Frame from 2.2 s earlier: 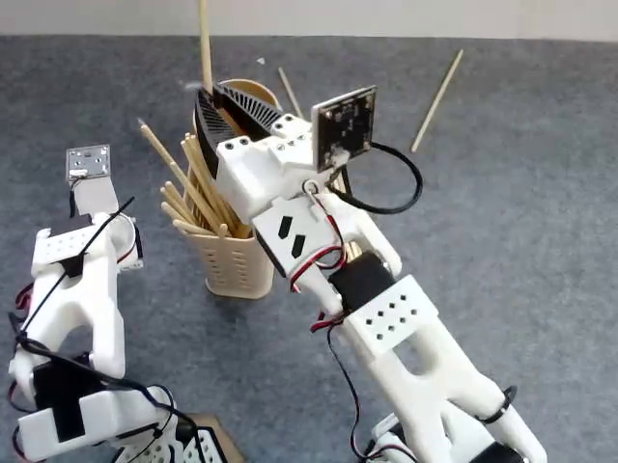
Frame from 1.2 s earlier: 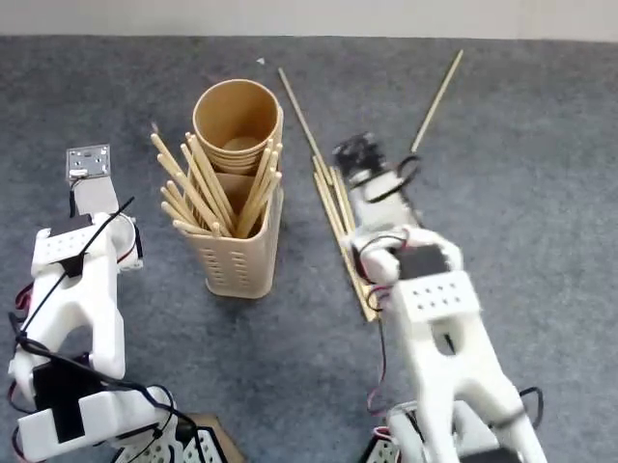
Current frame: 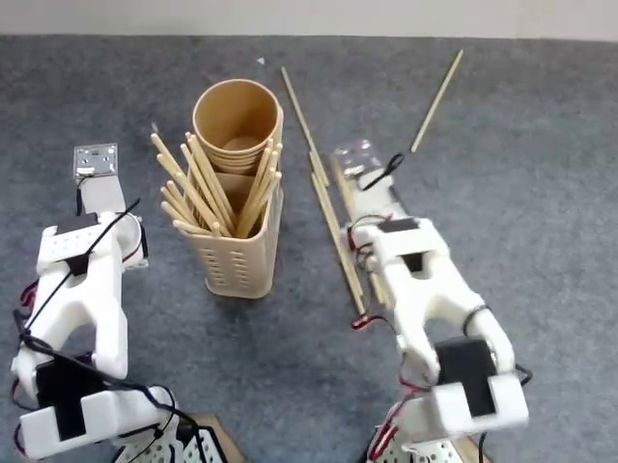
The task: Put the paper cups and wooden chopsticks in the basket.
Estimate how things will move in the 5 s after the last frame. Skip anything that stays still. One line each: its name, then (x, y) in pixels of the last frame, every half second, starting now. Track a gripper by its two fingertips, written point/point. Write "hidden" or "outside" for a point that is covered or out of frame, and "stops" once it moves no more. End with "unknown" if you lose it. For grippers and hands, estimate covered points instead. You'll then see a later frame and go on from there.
wooden chopstick: (363, 231) (296, 82) (210, 85) (238, 130) (244, 188) stops
wooden chopstick: (357, 229) (291, 82) (206, 85) (225, 133) (201, 205) stops
wooden chopstick: (337, 224) (337, 224) (337, 224) (337, 224) (337, 224) (337, 224) (338, 224) (350, 183) (283, 108) (228, 114) (220, 180)
wooden chopstick: (340, 247) (340, 247) (340, 247) (340, 247) (340, 247) (340, 247) (342, 247) (351, 210) (284, 135) (222, 136) (200, 194)
left gripper: (115, 248)/(125, 248) (104, 250)/(114, 250) (91, 255)/(100, 253) stops
right gripper: (360, 237)/(371, 234) (285, 68)/(303, 64) (202, 98)/(218, 90) (217, 119)/(250, 98) (352, 133)/(389, 123) (330, 231)/(361, 221) (336, 240)/(352, 235) (347, 206)/(358, 203) (275, 120)/(291, 116) (217, 87)/(239, 79) (207, 100)/(233, 88)

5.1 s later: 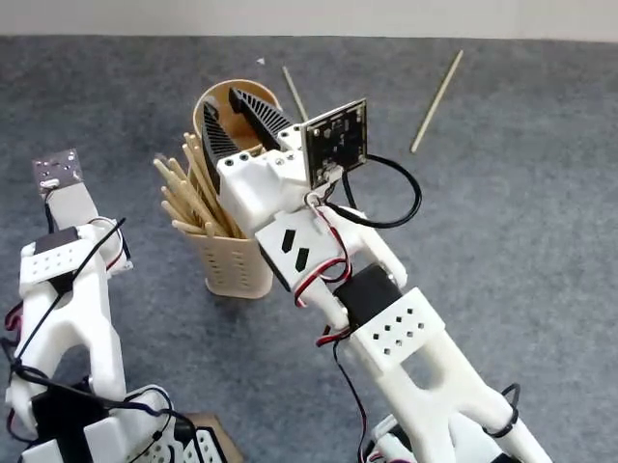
wooden chopstick: (241, 190) (228, 197) stops
wooden chopstick: (437, 101) hidden (437, 101) (437, 101) (437, 101) (437, 101) (437, 101) (437, 101) (436, 66) (435, 31) (375, 44)
right gripper: (206, 102)/(232, 90) (370, 86)/(402, 89) (342, 149)/(373, 145) (314, 163)/(342, 154) (318, 183)/(345, 175) (339, 186)/(366, 179) (422, 130)/(450, 133) (408, 133)/(434, 135) (414, 100)/(432, 102) (419, 66)/(430, 68) (373, 96)/(383, 96)

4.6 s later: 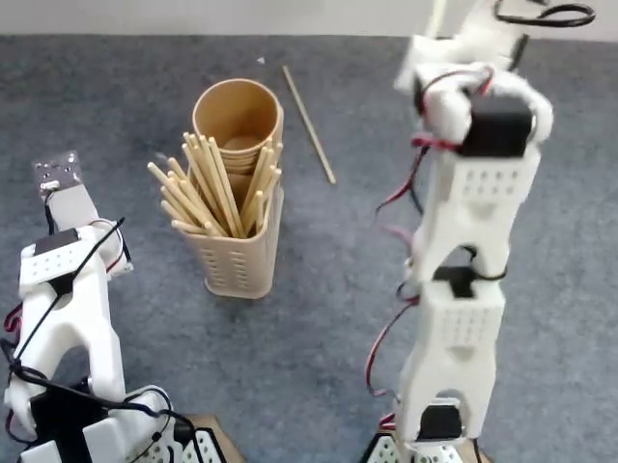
wooden chopstick: (190, 206) (190, 206) (190, 206) (190, 206) (190, 206) (193, 208) (194, 209) (194, 209) (198, 214) stops
wooden chopstick: (435, 24) (360, 49) (286, 75) (263, 77) (213, 92) (207, 149) (204, 173) (205, 174) (207, 185) (204, 191) (204, 190)
left gripper: (95, 257)/(104, 255) (95, 257)/(104, 255) (95, 257)/(104, 255) (95, 257)/(104, 255) (95, 257)/(104, 255) (95, 257)/(104, 255) (74, 214)/(83, 212) (82, 158)/(91, 158) (135, 173)/(145, 175) (152, 164)/(162, 165) (117, 156)/(139, 156)
right gripper: (420, 60)/(430, 62) (361, 106)/(372, 105) (302, 151)/(314, 149) (272, 147)/(284, 143) (222, 174)/(234, 168) (217, 172)/(262, 146) (275, 154)/(325, 126) (395, 190)/(414, 183) (408, 254)/(418, 250) (402, 278)/(411, 273) (401, 278)/(410, 273)

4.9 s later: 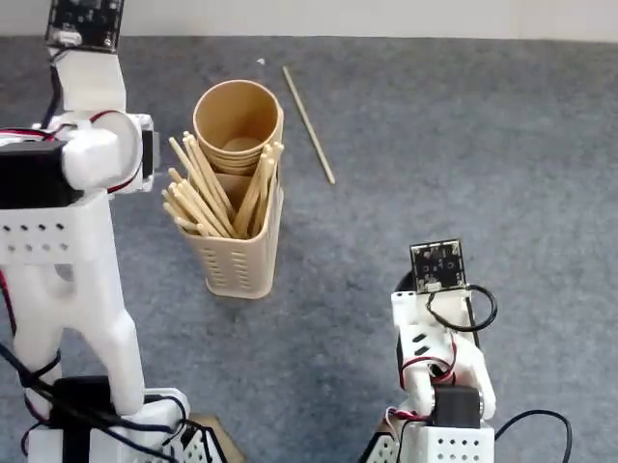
wooden chopstick: (209, 191) (209, 191) (210, 193) (206, 189) (206, 189) (206, 189) (206, 189) (192, 177) (178, 166) (147, 116) hidden
wooden chopstick: (220, 198) (225, 195) (237, 197) (229, 198) (227, 198) (227, 198) (227, 198) (216, 185) (205, 172) (172, 114) hidden
wooden chopstick: (205, 210) (205, 210) (205, 210) (200, 204) (200, 204) (200, 204) (200, 204) (187, 189) (174, 174) (143, 121) hidden
wooden chopstick: (215, 192) (215, 192) (215, 192) (210, 185) (210, 185) (210, 185) (210, 185) (200, 177) (189, 169) (158, 114) hidden
wooden chopstick: (200, 216) (200, 216) (200, 216) (195, 212) (195, 212) (195, 212) (195, 212) (183, 199) (171, 185) (143, 129) hidden
wooden chopstick: (203, 190) (207, 190) (209, 190) (205, 181) (206, 183) (206, 183) (206, 183) (191, 173) (176, 162) (147, 114) hidden
beige plastic basket: (238, 220) (238, 220) (238, 220) (233, 215) (233, 215) (233, 215) (233, 215) (219, 202) (205, 189) (172, 138) (171, 132)
stack of brown paper cups: (238, 130) (238, 130) (236, 130) (234, 124) (235, 125) (235, 125) (235, 125) (211, 113) (187, 101) (140, 52) (132, 44)
left gripper: (115, 154)/(128, 154) (126, 164)/(180, 164) (132, 185)/(192, 185) (99, 150)/(162, 143) (73, 171)/(141, 162) (102, 224)/(154, 258) (218, 224)/(246, 245) (223, 217)/(240, 230) (227, 209)/(235, 215) (201, 150)/(209, 156) (187, 119)/(195, 124)

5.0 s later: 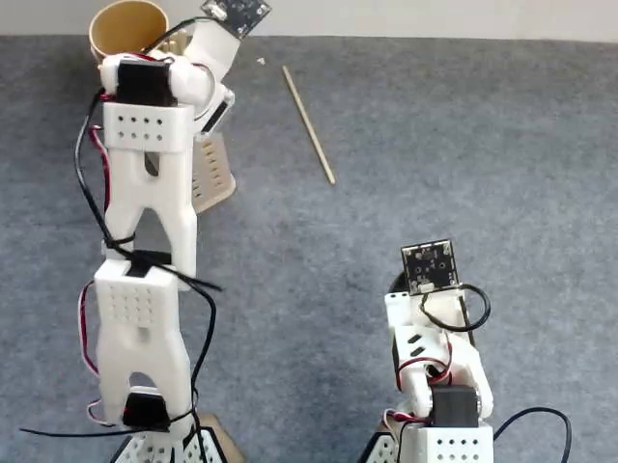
wooden chopstick: (309, 125) (309, 125) (309, 125) (309, 125) (309, 125) (316, 125) (317, 96) (211, 161) (38, 302) hidden hidden
left gripper: (187, 119)/(195, 124) (176, 82)/(200, 99) (227, 109)/(252, 119) (279, 136)/(305, 140) (305, 147)/(324, 148) (314, 151)/(323, 152) (313, 127)/(320, 128) (237, 72)/(246, 73) (113, 12)/(126, 12) outside outside

